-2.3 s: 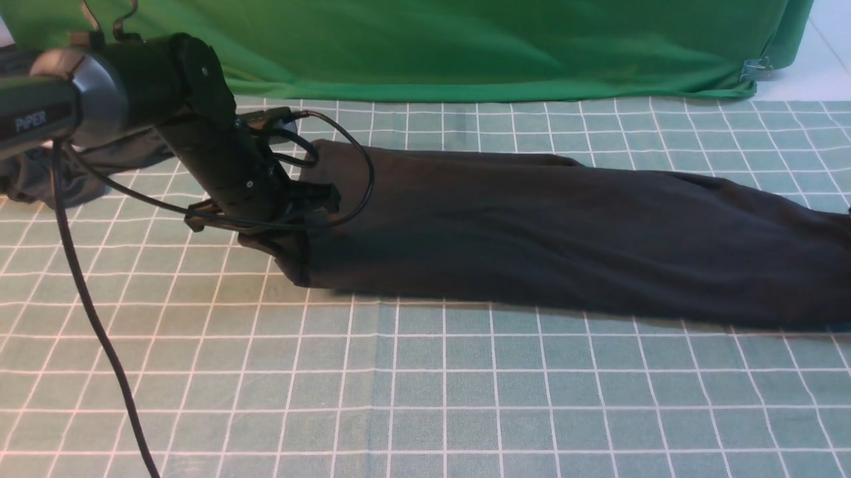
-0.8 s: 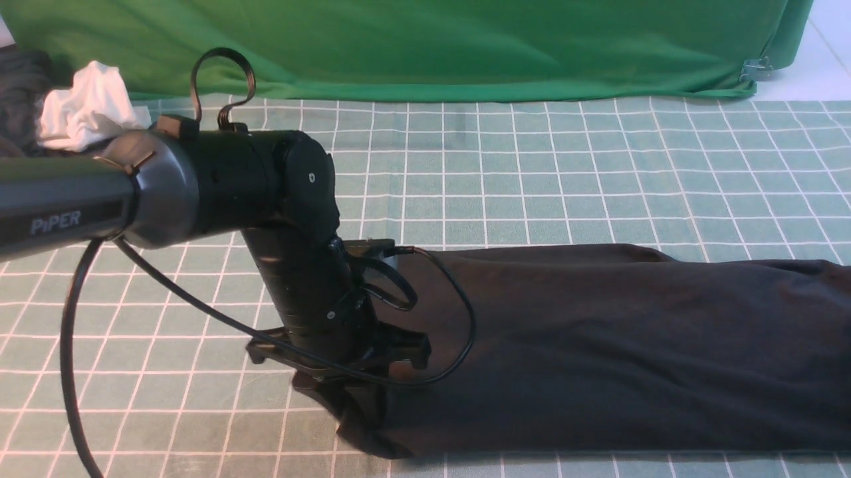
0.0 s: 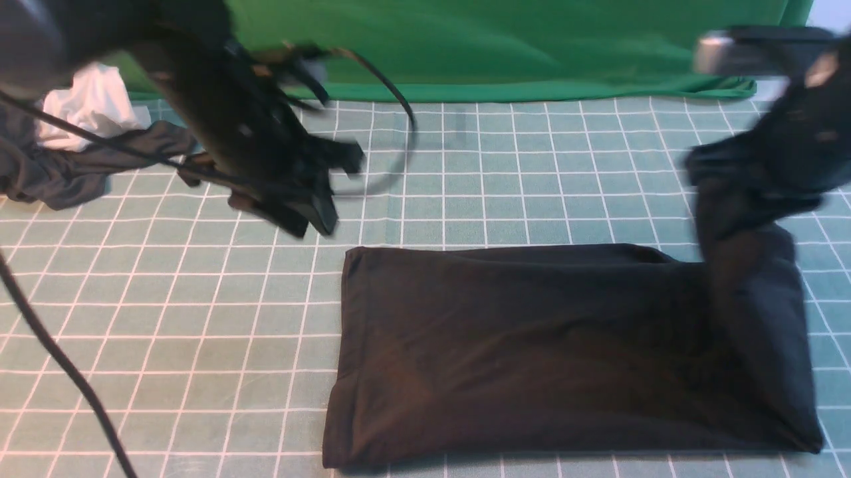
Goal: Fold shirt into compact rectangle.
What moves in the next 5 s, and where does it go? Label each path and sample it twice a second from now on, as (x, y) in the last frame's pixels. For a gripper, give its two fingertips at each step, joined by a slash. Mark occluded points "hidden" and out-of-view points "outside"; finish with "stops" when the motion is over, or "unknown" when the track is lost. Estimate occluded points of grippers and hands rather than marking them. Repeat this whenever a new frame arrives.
dark gray shirt: (580, 348) (516, 351) stops
robot's left gripper: (306, 229)/(328, 229) (269, 188)/(270, 188) (271, 184)/(273, 184) (270, 176)/(271, 176) (265, 169)/(267, 169) (313, 235)/(315, 234) (357, 381)/(359, 381) (343, 237)/(345, 238) (335, 216)/(336, 217) (336, 207)/(338, 207) (342, 193)/(344, 194)
robot's right gripper: (721, 227)/(727, 226) (448, 257)/(455, 256) (345, 303)/(385, 294) (420, 296)/(423, 294) (382, 382)/(384, 380) (570, 169)/(572, 168) outside outside outside outside outside

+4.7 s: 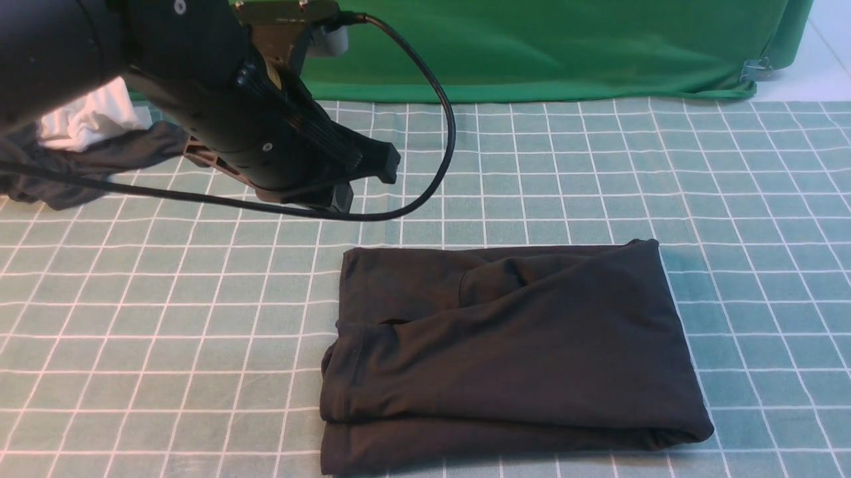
robot's left gripper: (338, 202)/(340, 203) (342, 193)/(344, 194) (338, 192)/(342, 193) (286, 105)/(291, 106) (144, 267)/(149, 269) (113, 292)/(118, 294) (160, 369)/(165, 372) (41, 388)/(46, 388) (54, 405)/(59, 405) stops

